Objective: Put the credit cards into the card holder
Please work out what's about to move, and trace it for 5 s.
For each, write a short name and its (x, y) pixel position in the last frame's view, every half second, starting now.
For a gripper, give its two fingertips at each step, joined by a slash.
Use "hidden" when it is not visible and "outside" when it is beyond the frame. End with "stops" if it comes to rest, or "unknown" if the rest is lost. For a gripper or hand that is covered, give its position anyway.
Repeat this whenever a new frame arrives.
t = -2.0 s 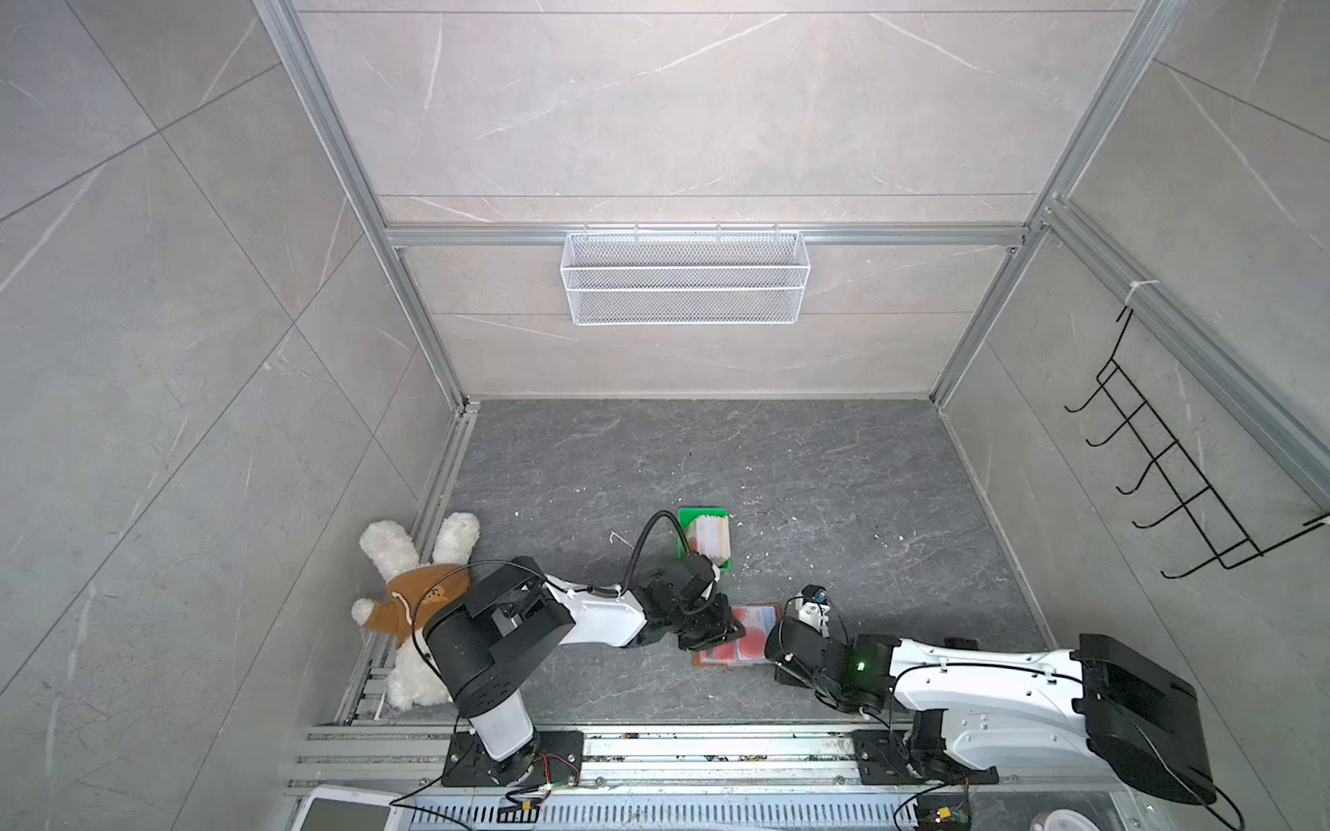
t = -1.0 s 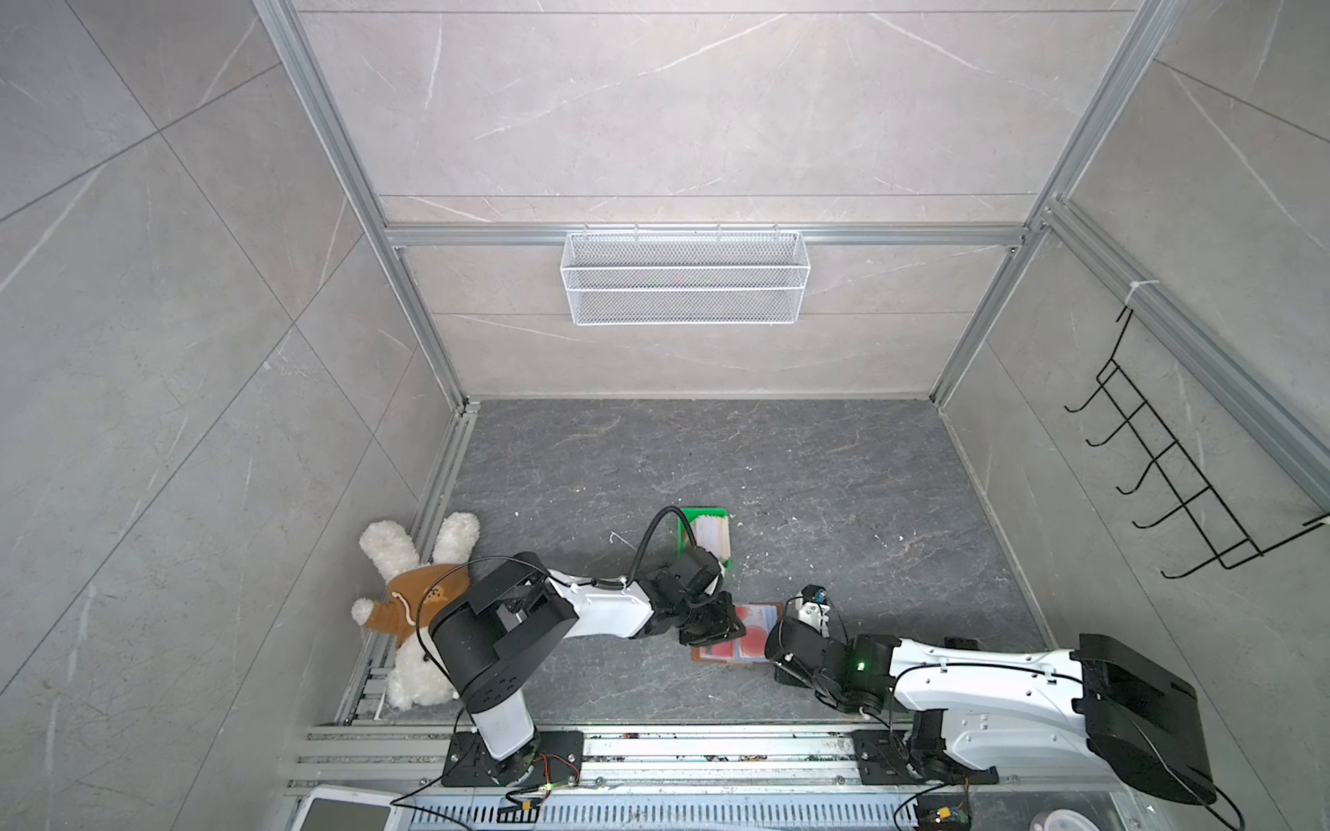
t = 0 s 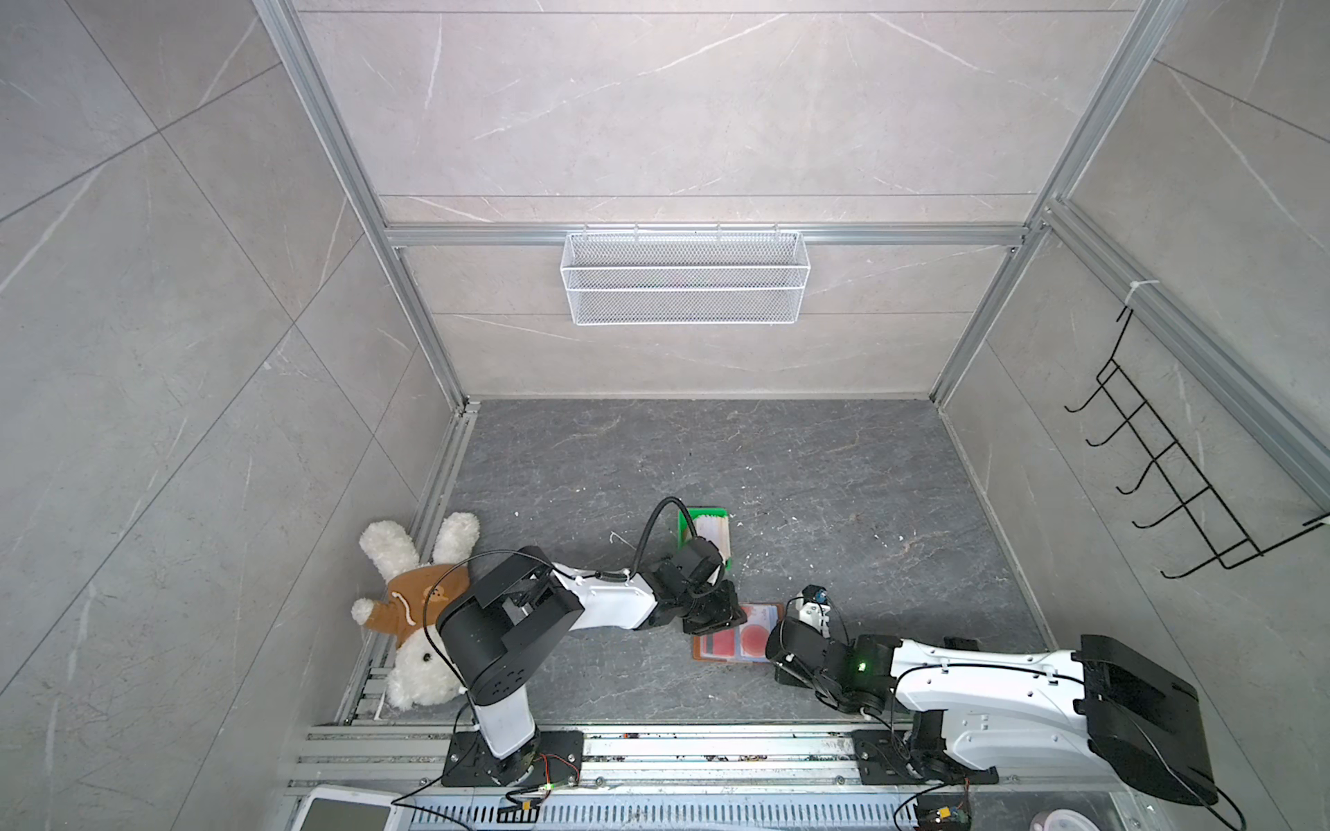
red and white credit card: (758, 634) (758, 634) (758, 634) (758, 634) (758, 634) (758, 634) (758, 634) (727, 630) stops
left gripper: (748, 621)/(746, 615) (744, 623)/(742, 617) (738, 623)/(736, 617) (742, 627)/(740, 621) (746, 632)/(744, 625) (744, 634)/(742, 627) (742, 634)/(740, 627) (717, 601)/(714, 594) (689, 580)/(687, 573) (679, 534)/(678, 526) (688, 505)/(686, 499)
right gripper: (767, 654)/(767, 646) (771, 652)/(771, 644) (775, 640)/(775, 632) (771, 640)/(771, 634) (769, 642)/(769, 636) (767, 642)/(767, 636) (763, 640)/(763, 634) (737, 620)/(739, 612) (713, 602)/(716, 594) (717, 565)/(719, 557) (719, 561)/(721, 551)

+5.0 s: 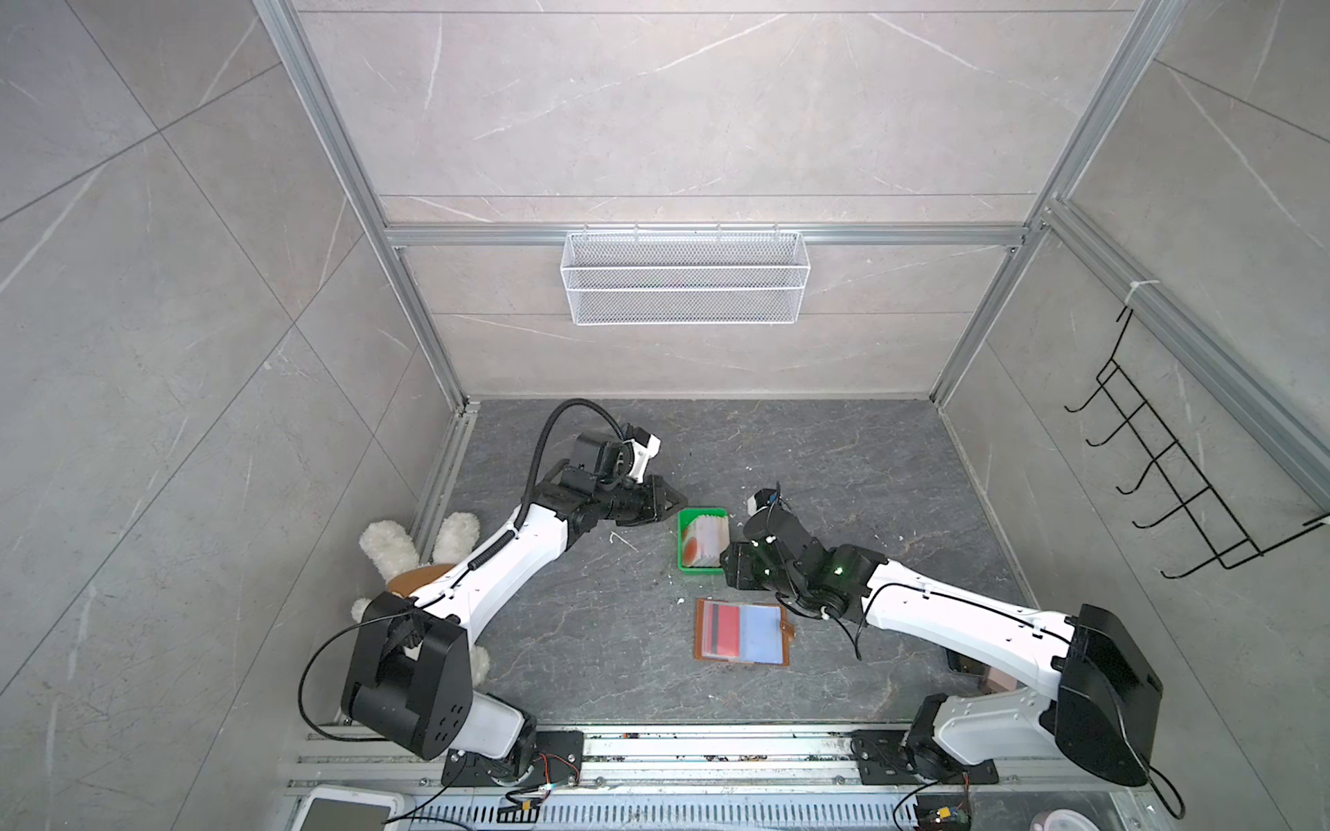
left gripper: (688, 505)/(686, 499) (690, 511)/(688, 503) (686, 521)/(686, 512) (682, 532)/(684, 522) stops
right gripper: (719, 561)/(721, 551) (715, 555)/(717, 538) (704, 555)/(707, 531) (692, 555)/(696, 525) stops

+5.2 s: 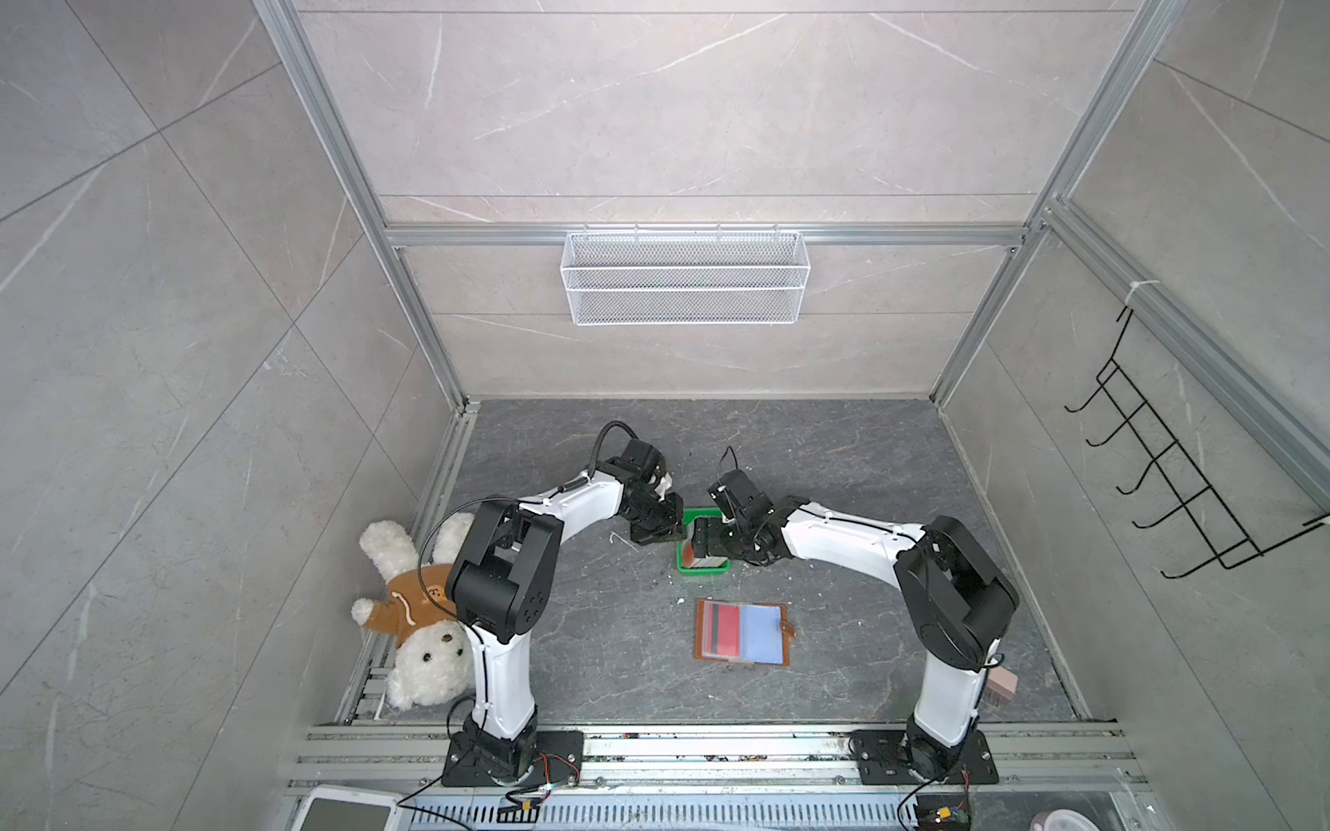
right gripper: (692, 553)/(696, 524) (694, 551)/(698, 520) (697, 556)/(700, 526) (695, 553)/(698, 524) (702, 557)/(702, 525) (703, 552)/(703, 520) (701, 544)/(701, 513) (706, 541)/(705, 510) (717, 537)/(715, 507) (705, 535)/(703, 509) (702, 534)/(700, 513)

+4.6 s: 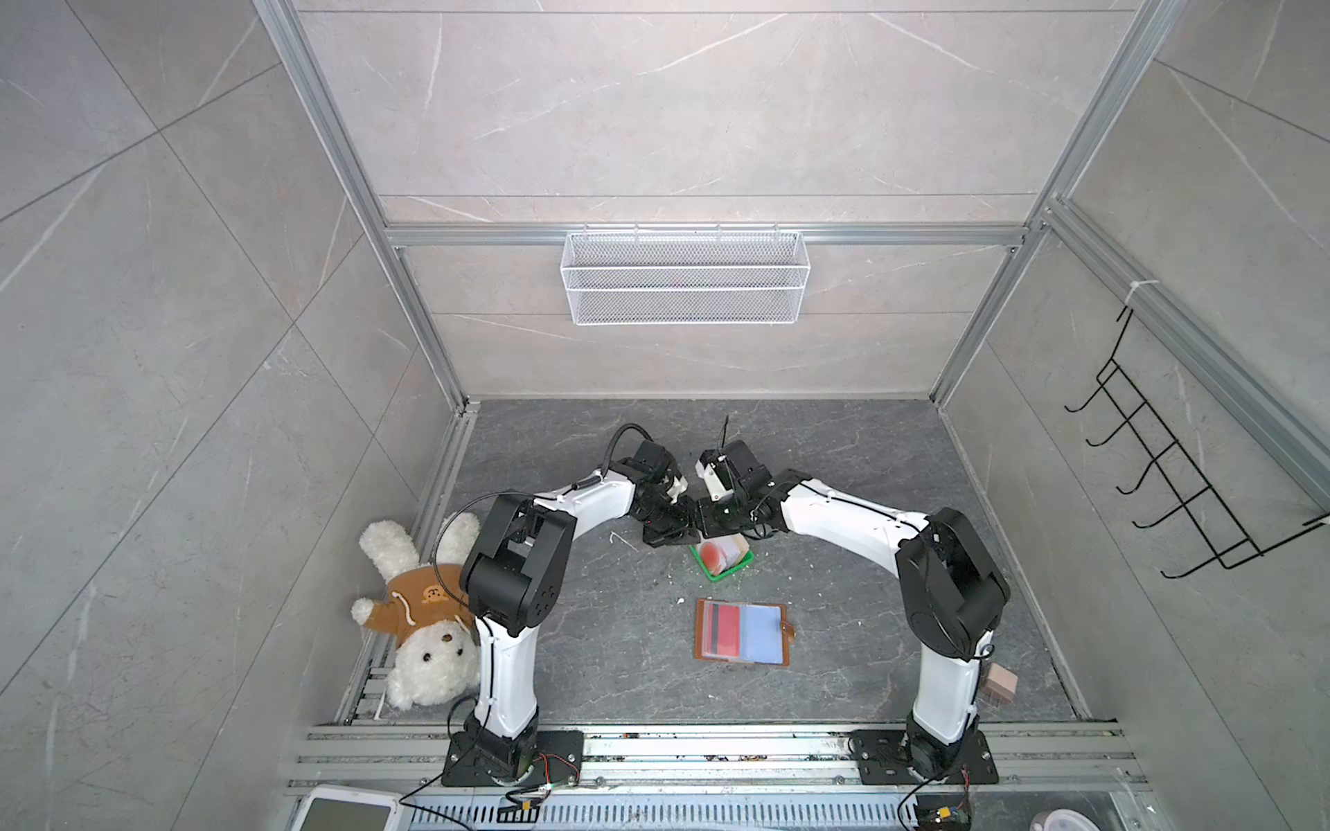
red and white credit card: (719, 546) (719, 546) (719, 546) (721, 545) (730, 544) (748, 550) (763, 563) stops
left gripper: (696, 540)/(698, 530) (696, 540)/(698, 530) (696, 540)/(698, 530) (695, 535)/(697, 525) (694, 524)/(696, 514) (714, 551)/(713, 537) (736, 567)/(732, 551) (752, 569)/(748, 556) (762, 568)/(759, 558) stops
right gripper: (702, 534)/(700, 509) (702, 534)/(700, 514) (702, 533)/(701, 520) (705, 529)/(705, 523) (722, 524)/(722, 520) (749, 527)/(749, 523) (773, 538)/(773, 533) (777, 543)/(777, 539) (782, 543)/(782, 539) (787, 543)/(787, 537) (789, 555)/(790, 547)

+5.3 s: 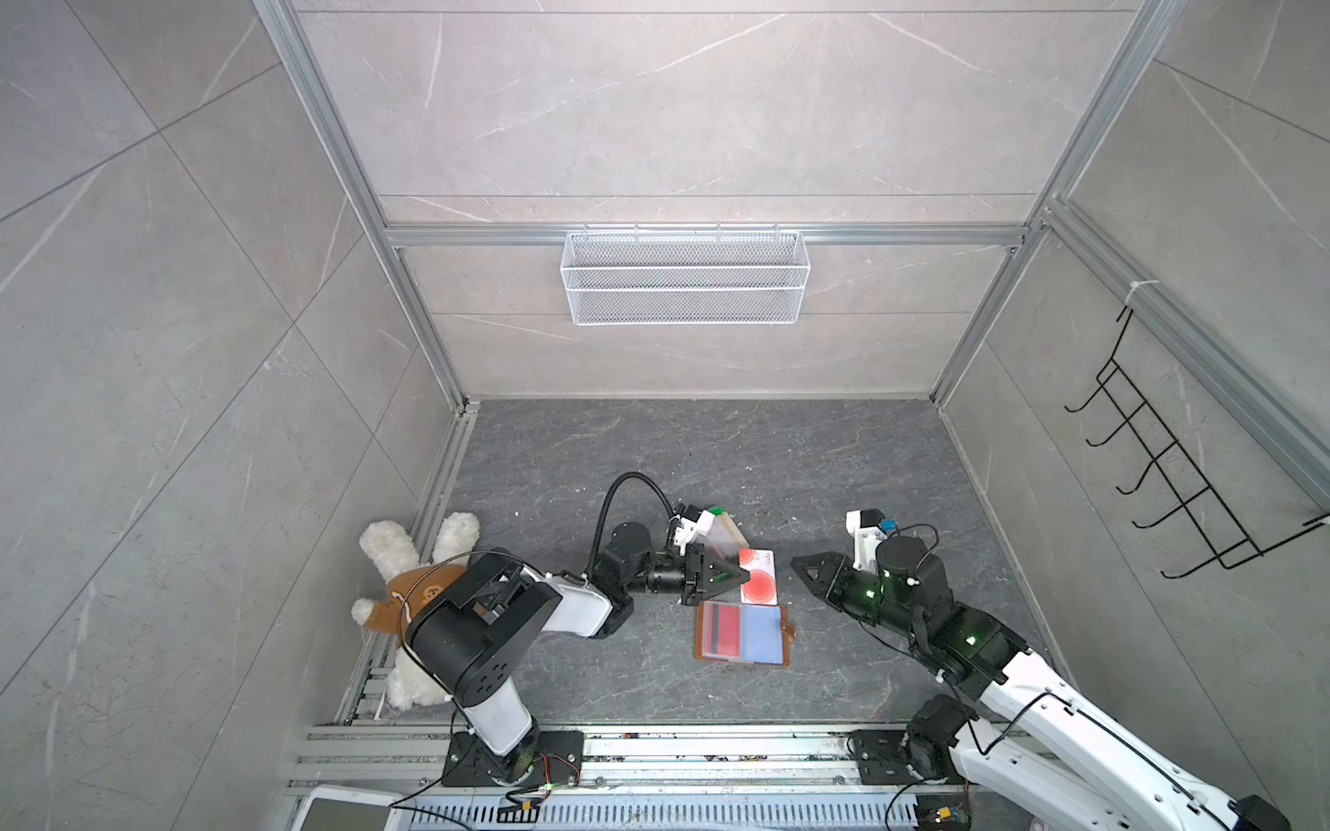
red and white credit card: (758, 578) (740, 600) (735, 612) (729, 623) (727, 624) (723, 625) (727, 625) stops
left gripper: (750, 578)/(750, 573) (734, 600)/(734, 596) (729, 611)/(729, 607) (725, 621)/(725, 617) (722, 622)/(722, 617) (719, 623)/(719, 619) (725, 623)/(725, 619) stops
right gripper: (790, 565)/(792, 559) (779, 621)/(781, 613) (782, 637)/(783, 628) (785, 652)/(785, 644) stops

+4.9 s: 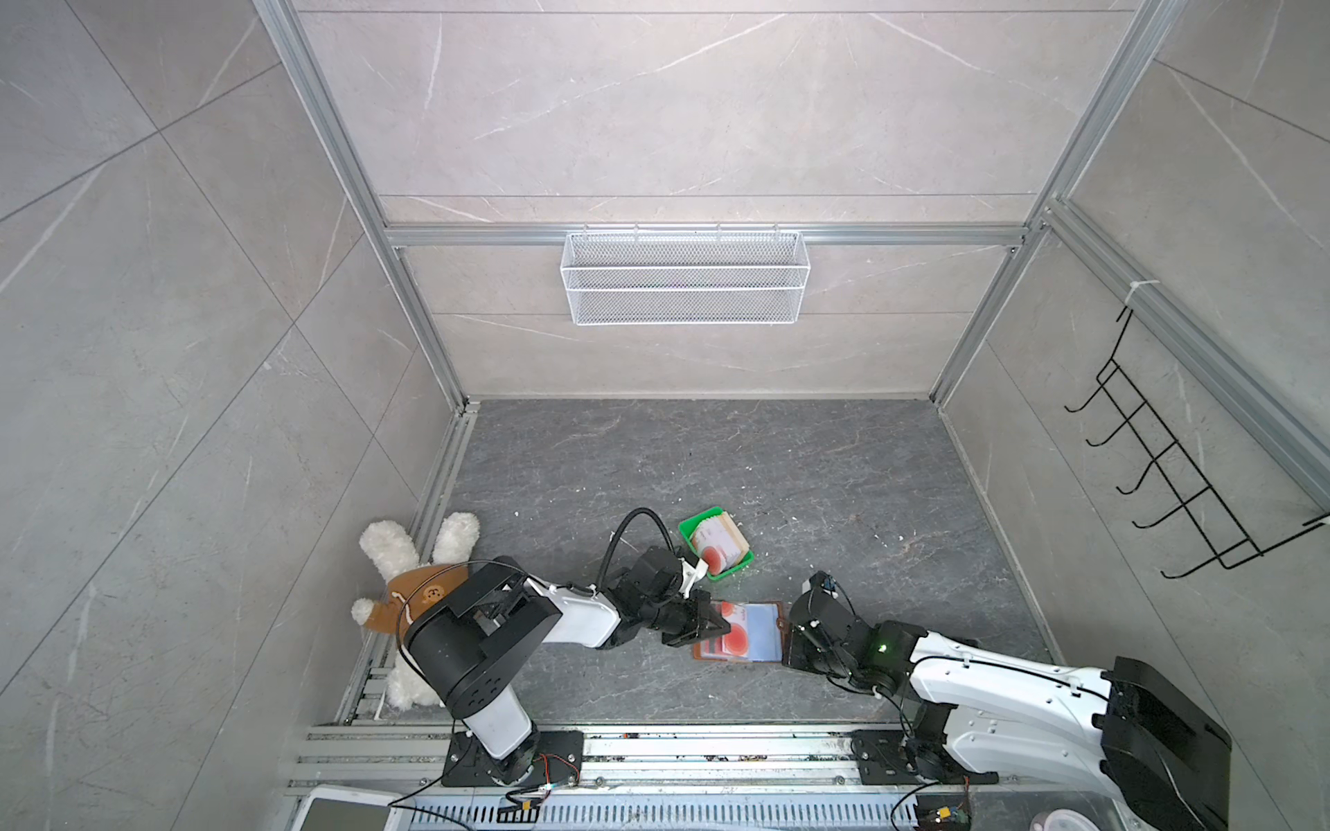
right gripper: (788, 656)/(788, 648) (792, 661)/(792, 652) (790, 661)/(790, 652) (790, 661)/(790, 652) (790, 661)/(790, 652) (788, 661)/(788, 652) (785, 661)/(785, 652) (788, 642)/(788, 634) (763, 636)/(763, 627) (746, 639)/(748, 630) (746, 642)/(748, 634)

